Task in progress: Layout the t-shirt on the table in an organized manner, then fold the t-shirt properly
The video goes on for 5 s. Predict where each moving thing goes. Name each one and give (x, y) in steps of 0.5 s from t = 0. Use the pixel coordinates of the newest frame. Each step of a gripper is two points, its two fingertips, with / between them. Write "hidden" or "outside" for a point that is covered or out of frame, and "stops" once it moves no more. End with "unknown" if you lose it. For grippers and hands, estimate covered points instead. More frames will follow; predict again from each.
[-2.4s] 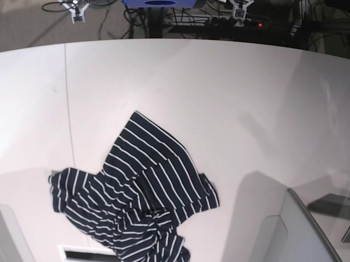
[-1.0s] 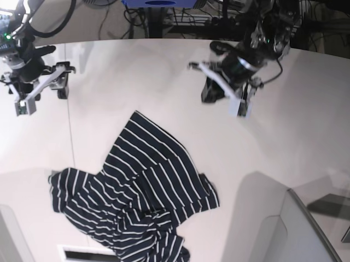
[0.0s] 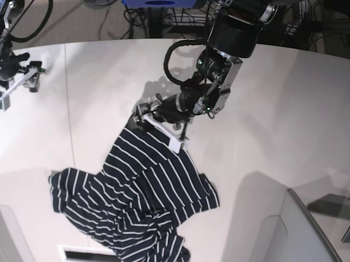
navy striped t-shirt: (137, 194) (137, 194) (143, 192) (156, 186) (161, 183) (161, 183) (161, 182) (158, 183) (155, 184) (148, 190) (171, 166)
robot's left gripper: (152, 117)/(135, 121) (138, 118)/(136, 118) (176, 112)/(175, 112) (233, 123)/(232, 123) (242, 128)/(241, 128) (242, 127)/(241, 127) (243, 126)/(242, 126) (243, 125)/(242, 126) (245, 133)/(244, 133) (273, 173)/(272, 174) (280, 104)/(279, 104)
robot's right gripper: (39, 94)/(19, 92) (39, 95)/(19, 94) (41, 97)/(20, 95) (73, 135)/(50, 137) (89, 159)/(69, 159) (90, 161)/(72, 158) (78, 154)/(78, 153) (87, 156)/(69, 154) (79, 161)/(79, 161) (42, 200)/(42, 200) (82, 128)/(82, 128)

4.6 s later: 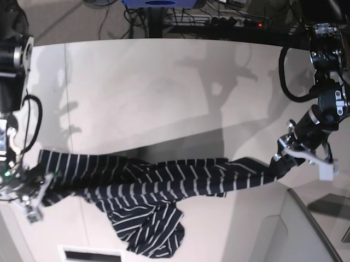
navy striped t-shirt: (147, 192) (178, 160) (166, 169) (171, 194) (189, 230) (186, 237) (182, 244) (182, 253) (146, 257) (137, 210) (133, 174)
robot's left gripper: (274, 170)/(273, 170) (283, 92)/(282, 93) (290, 105)/(289, 105) (316, 200)/(315, 201) outside outside outside outside outside (257, 179)/(256, 179) (256, 118)/(255, 118)
robot's right gripper: (47, 197)/(46, 197) (91, 108)/(91, 109) (81, 137)/(81, 137) (53, 213)/(52, 213) outside outside outside outside outside (39, 172)/(38, 173) (55, 118)/(54, 118)

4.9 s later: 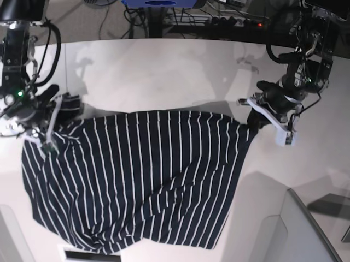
navy striped t-shirt: (133, 176) (134, 165) (139, 164) (142, 163) (142, 162) (141, 161) (140, 159) (139, 157) (139, 155) (140, 155) (142, 156)
robot's left gripper: (251, 125)/(250, 125) (258, 94)/(257, 94) (276, 102)/(275, 102) (278, 98)/(277, 98) (281, 98)/(273, 97) (317, 101)/(291, 103) (283, 119)/(282, 119) (270, 122)/(270, 122) (251, 128)/(250, 128) (253, 127)/(253, 127) (254, 127)/(253, 127)
robot's right gripper: (53, 129)/(53, 130) (66, 88)/(65, 88) (70, 93)/(70, 93) (113, 114)/(112, 115) (124, 124)/(110, 138) (56, 111)/(43, 107) (53, 116)/(43, 110) (44, 98)/(44, 98) (46, 121)/(45, 121) (91, 146)/(90, 146) (71, 157)/(54, 158)

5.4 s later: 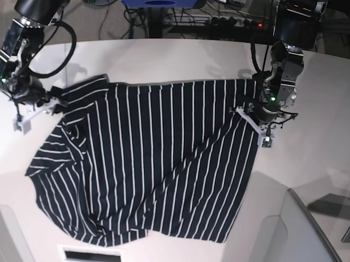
navy striped t-shirt: (144, 156) (143, 154) (142, 152) (140, 150) (140, 146) (139, 144) stops
robot's left gripper: (254, 127)/(253, 127) (256, 127)/(255, 127) (258, 125)/(257, 125) (261, 123)/(261, 122) (262, 122)/(261, 122) (259, 123)/(259, 123) (263, 123)/(263, 123) (278, 115)/(278, 115) stops
robot's right gripper: (63, 114)/(49, 109) (68, 102)/(67, 102) (55, 72)/(54, 71) (42, 61)/(42, 61) (43, 52)/(43, 52) (22, 68)/(19, 64) (21, 78)/(17, 73) (56, 127)/(50, 126) (55, 142)/(31, 138) (56, 138)/(33, 132) (71, 132)/(50, 128)

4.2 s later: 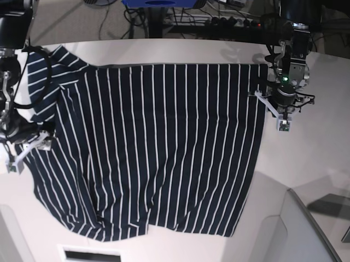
navy striped t-shirt: (140, 143) (140, 143) (140, 143) (140, 143) (140, 143) (139, 143) (139, 143) (136, 142) (134, 142) (134, 141) (133, 139)
robot's left gripper: (275, 114)/(275, 114) (275, 114)/(275, 114) (276, 113)/(276, 112) (276, 113)/(276, 113) (275, 112)/(275, 112) (277, 108)/(276, 108) (275, 110)/(275, 110) (260, 115)/(259, 115) (257, 113)/(257, 113) (256, 107)/(255, 107) (256, 108)/(256, 108)
robot's right gripper: (54, 148)/(28, 145) (59, 137)/(36, 131) (66, 131)/(51, 128) (60, 135)/(40, 131) (51, 130)/(47, 129) (50, 127)/(49, 127) (32, 116)/(31, 116) (16, 101)/(15, 101) (23, 95)/(11, 90) (35, 74)/(34, 74) (28, 68)/(28, 68)

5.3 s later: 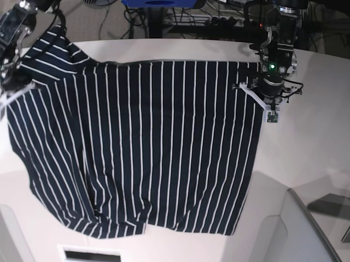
navy striped t-shirt: (133, 139) (141, 135) (145, 133) stops
robot's left gripper: (260, 107)/(259, 107) (263, 92)/(262, 92) (277, 141)/(276, 141) (249, 155)/(248, 155) (261, 148)/(260, 148) (264, 166)/(263, 166) (285, 114)/(285, 114) (293, 85)/(284, 87) (287, 68)/(278, 69) (281, 55)/(272, 56) (303, 51)/(287, 58)
robot's right gripper: (18, 95)/(18, 95) (28, 125)/(27, 125) (49, 167)/(48, 167) (43, 175)/(43, 175) (28, 153)/(28, 152) (29, 171)/(29, 171) (12, 113)/(4, 104) (31, 86)/(16, 74) (57, 71)/(40, 61) (66, 62)/(63, 61) (65, 60)/(65, 60)

